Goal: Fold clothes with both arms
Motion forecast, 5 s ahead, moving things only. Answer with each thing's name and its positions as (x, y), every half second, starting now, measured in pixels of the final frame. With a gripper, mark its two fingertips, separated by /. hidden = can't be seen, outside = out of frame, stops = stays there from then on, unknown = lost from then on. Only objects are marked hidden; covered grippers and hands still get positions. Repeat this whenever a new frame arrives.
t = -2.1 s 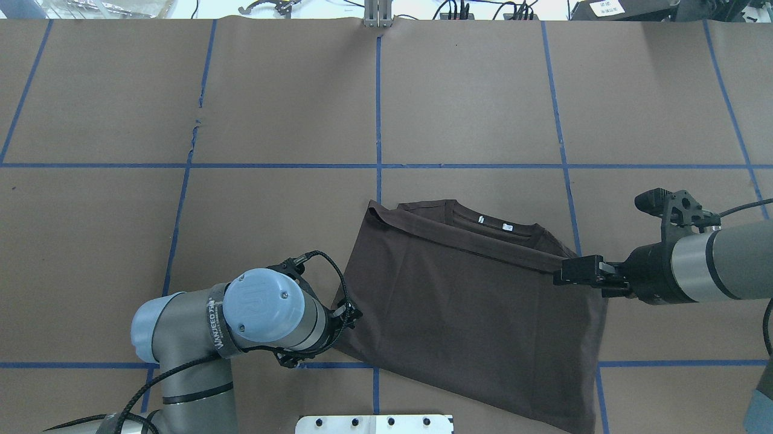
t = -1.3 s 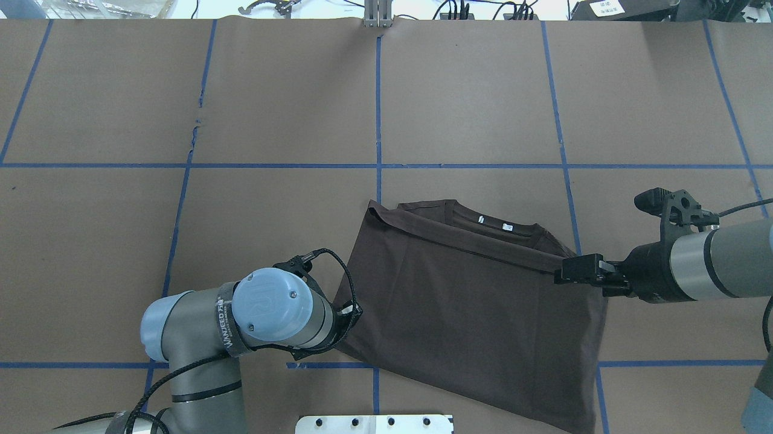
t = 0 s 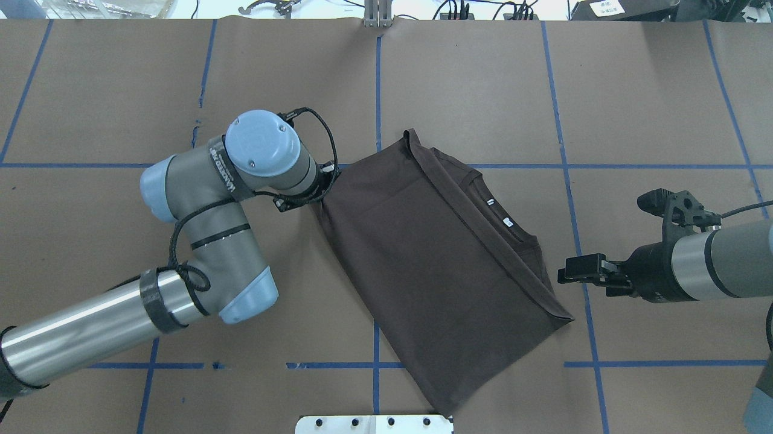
dark brown T-shirt: (438, 262) (404, 222) (389, 199) stops
robot's left gripper: (318, 197)/(318, 197) (317, 124)/(317, 124) (330, 94)/(330, 94) (316, 81)/(338, 73) (301, 83)/(341, 68) (282, 98)/(328, 81) (271, 112)/(317, 95) (266, 118)/(312, 101) stops
robot's right gripper: (560, 277)/(605, 289) (558, 273)/(603, 286) (559, 272)/(603, 285) (558, 272)/(603, 285) (545, 267)/(589, 279) (503, 260)/(551, 268) (445, 265)/(493, 270) (439, 285)/(486, 288) (445, 291)/(491, 293) (448, 292)/(495, 294) (454, 289)/(500, 292)

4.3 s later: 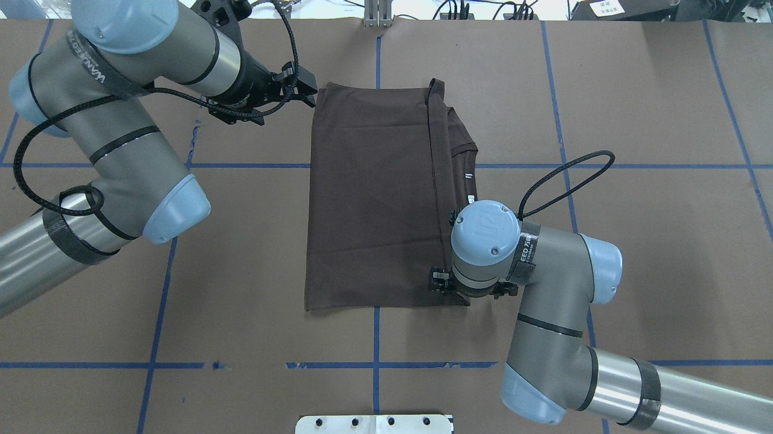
robot's left gripper: (265, 119)/(312, 102) (266, 119)/(313, 102) (270, 122)/(317, 105) (272, 121)/(319, 105) (279, 137)/(326, 120) (302, 224)/(343, 198) (300, 284)/(337, 256) (298, 304)/(335, 275) (301, 314)/(336, 288) (316, 306)/(325, 299) (320, 304)/(322, 303)
robot's right gripper: (448, 292)/(494, 294) (452, 290)/(498, 293) (463, 285)/(509, 288) (491, 277)/(537, 279) (494, 254)/(542, 257) (474, 241)/(523, 245) (464, 237)/(513, 241) stops

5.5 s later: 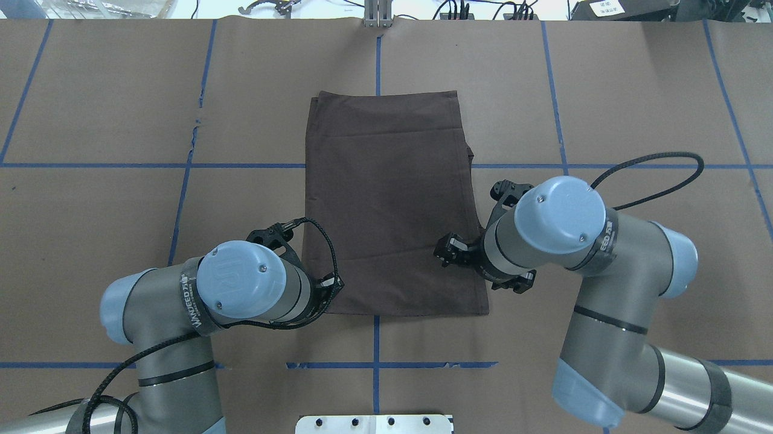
robot's right gripper: (447, 262)/(493, 282) (441, 291)/(483, 314) (448, 282)/(489, 306) (453, 281)/(494, 304) (455, 282)/(494, 304) (459, 286)/(485, 301) (470, 293)/(471, 293) (460, 286)/(485, 300) (455, 282)/(495, 305) stops

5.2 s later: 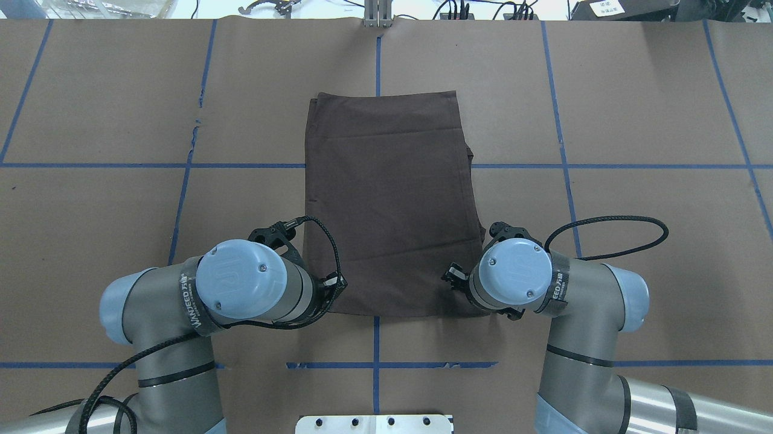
dark brown T-shirt: (391, 207) (392, 208) (395, 211) (386, 235) (377, 260) (368, 285) (365, 256) (364, 237) (362, 223) (361, 214) (361, 213)
robot's left gripper: (324, 305)/(326, 303) (324, 305)/(325, 303) (324, 305)/(325, 304) (324, 305)/(326, 304) (319, 327)/(321, 325) (312, 396)/(314, 395) (300, 337)/(303, 336) (284, 248)/(286, 247) (284, 203)/(287, 202) (248, 156)/(278, 145) (221, 136)/(264, 125)
robot's right gripper: (457, 285)/(497, 307) (461, 288)/(488, 304) (466, 291)/(476, 297) (464, 288)/(466, 289) (458, 291)/(460, 292) (462, 329)/(464, 330) (439, 280)/(440, 280) (423, 198)/(424, 199) (404, 161)/(405, 162) (408, 115)/(430, 134) (427, 85)/(462, 111)

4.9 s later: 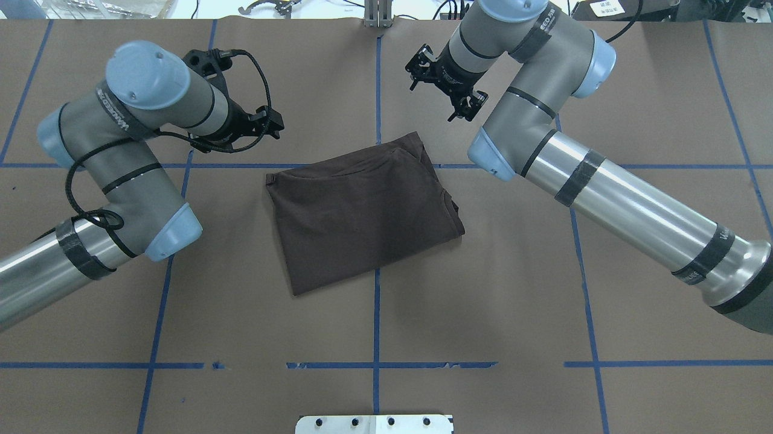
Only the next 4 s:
robot's left gripper: (231, 145)/(273, 133) (98, 73)/(146, 77) outside outside outside outside stops
robot's right gripper: (418, 89)/(453, 116) (550, 73)/(595, 85) outside outside outside outside outside outside outside

